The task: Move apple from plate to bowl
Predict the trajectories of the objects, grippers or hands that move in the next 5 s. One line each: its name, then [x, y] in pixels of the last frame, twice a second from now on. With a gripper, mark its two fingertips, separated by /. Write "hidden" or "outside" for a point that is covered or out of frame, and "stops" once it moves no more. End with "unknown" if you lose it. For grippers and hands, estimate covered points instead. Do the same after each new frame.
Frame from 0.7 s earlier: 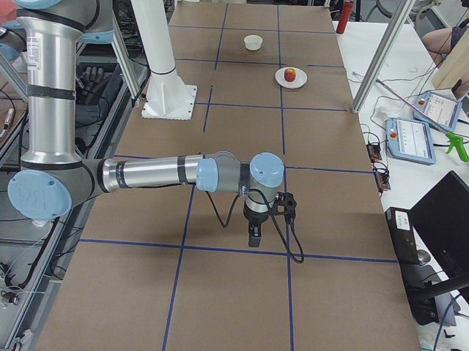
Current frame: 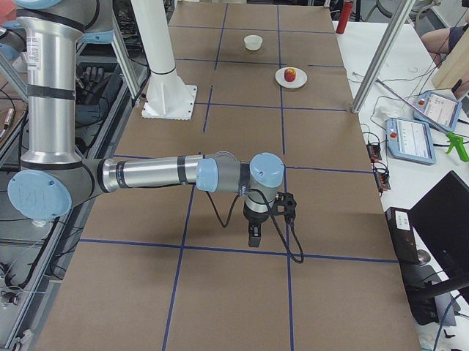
red-yellow apple: [290, 75] [290, 75] [290, 75] [290, 75] [290, 75] [290, 75] [282, 62] [272, 47] [261, 36] [253, 36] [251, 38]
right gripper: outside outside [278, 43]/[278, 38] [288, 65]/[287, 58] [290, 71]/[289, 65] [292, 77]/[290, 71] [283, 66]/[281, 60] [271, 50]/[270, 44] [260, 39]/[260, 33] [252, 38]/[252, 33] [250, 40]/[250, 35]

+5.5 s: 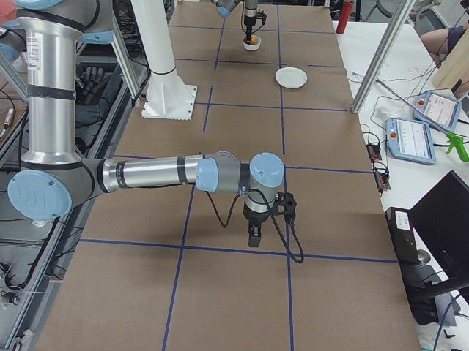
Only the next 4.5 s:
right gripper: [248, 42]/[249, 37] [249, 36]/[250, 31] [251, 31]/[251, 25] outside outside outside outside outside outside outside

